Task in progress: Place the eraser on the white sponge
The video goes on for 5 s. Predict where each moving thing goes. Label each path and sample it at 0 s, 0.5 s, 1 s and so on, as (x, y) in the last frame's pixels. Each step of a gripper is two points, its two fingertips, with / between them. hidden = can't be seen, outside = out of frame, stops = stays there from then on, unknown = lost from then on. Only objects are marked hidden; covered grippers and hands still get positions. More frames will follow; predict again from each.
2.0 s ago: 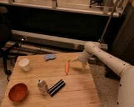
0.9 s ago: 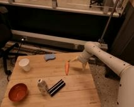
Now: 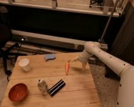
robot's right gripper: (81, 69)/(70, 62) (78, 64)/(65, 61) (75, 65)/(62, 68) (71, 65)/(60, 70) (69, 67)/(59, 74) (62, 74)/(58, 87) (55, 79)/(57, 94) (55, 81)/(57, 95) (55, 82)/(58, 97) (56, 85)/(57, 94) (57, 88)/(57, 90)

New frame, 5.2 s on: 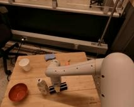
black eraser with white stripes: (58, 88) (56, 74) (49, 64) (47, 58) (48, 55) (49, 54) (51, 54) (52, 56) (51, 56) stops
robot's right gripper: (58, 87)/(58, 88) (57, 74)/(57, 74) (48, 64)/(48, 64) (46, 59)/(45, 59) (47, 55)/(47, 56) (49, 55)/(49, 55) (50, 55)/(50, 55) (51, 56)/(51, 57) (50, 57)/(50, 57) (49, 56)/(48, 57) (51, 53)/(48, 59)

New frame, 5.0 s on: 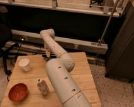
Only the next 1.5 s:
robot's right gripper: (51, 53)/(48, 59) (52, 53)/(48, 61) (50, 52)/(46, 60) (50, 51)/(46, 58)

